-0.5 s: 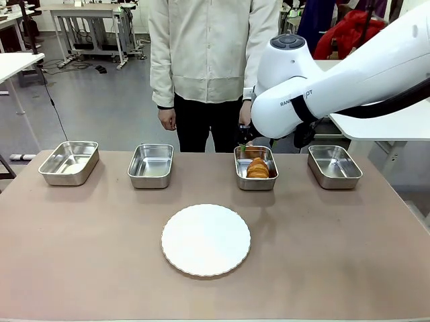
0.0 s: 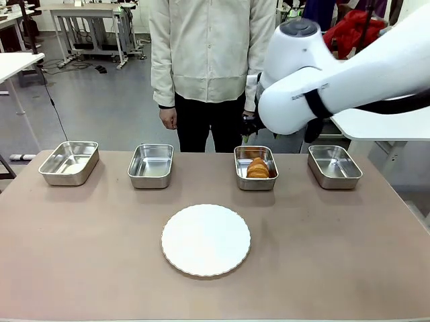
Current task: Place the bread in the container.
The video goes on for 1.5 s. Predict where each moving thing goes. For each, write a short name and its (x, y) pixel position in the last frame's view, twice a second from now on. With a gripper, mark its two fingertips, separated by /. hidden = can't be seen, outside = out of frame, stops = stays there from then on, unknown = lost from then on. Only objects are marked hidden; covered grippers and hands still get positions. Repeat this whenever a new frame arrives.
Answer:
robot's right gripper: (273, 139)/(245, 142) (297, 139)/(263, 143) (307, 155)/(271, 157) (307, 154)/(271, 156)

